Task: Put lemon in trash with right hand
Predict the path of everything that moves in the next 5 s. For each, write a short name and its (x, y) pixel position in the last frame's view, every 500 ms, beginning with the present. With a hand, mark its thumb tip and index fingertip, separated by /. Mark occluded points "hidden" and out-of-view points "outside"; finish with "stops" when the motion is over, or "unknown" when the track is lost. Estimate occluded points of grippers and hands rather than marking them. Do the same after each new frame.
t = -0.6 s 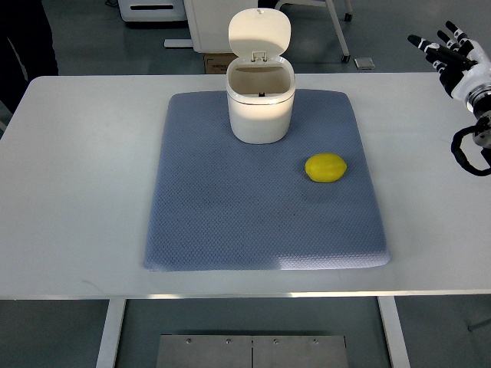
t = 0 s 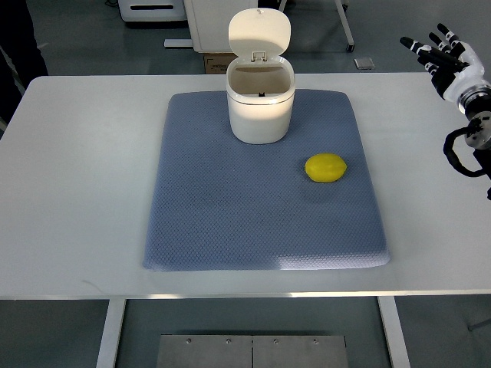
black and white robot hand: (402, 40)/(440, 26) (401, 46)/(438, 32) (399, 51)/(437, 39) (401, 61)/(439, 49) (402, 84)/(440, 69) (363, 110)/(393, 70) (349, 144)/(355, 85) (346, 176)/(335, 113) (337, 189)/(319, 129) (332, 193)/(314, 141) (329, 188)/(313, 150)

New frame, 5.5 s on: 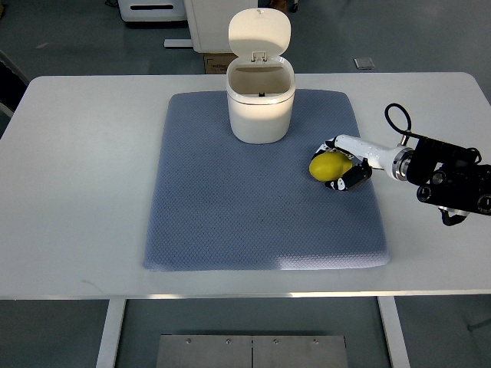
yellow lemon: (331, 166) (356, 135) (422, 73) (409, 60) (396, 47) (336, 38) (290, 43) (283, 45) hidden hidden hidden
black and white robot hand: (326, 184)/(312, 159) (349, 154)/(337, 129) (407, 91)/(407, 67) (394, 78)/(395, 55) (380, 66)/(383, 43) (322, 58)/(324, 34) (281, 64)/(280, 38) (275, 67)/(274, 40) (272, 75)/(278, 25) (308, 70)/(317, 13) (352, 63)/(368, 10)

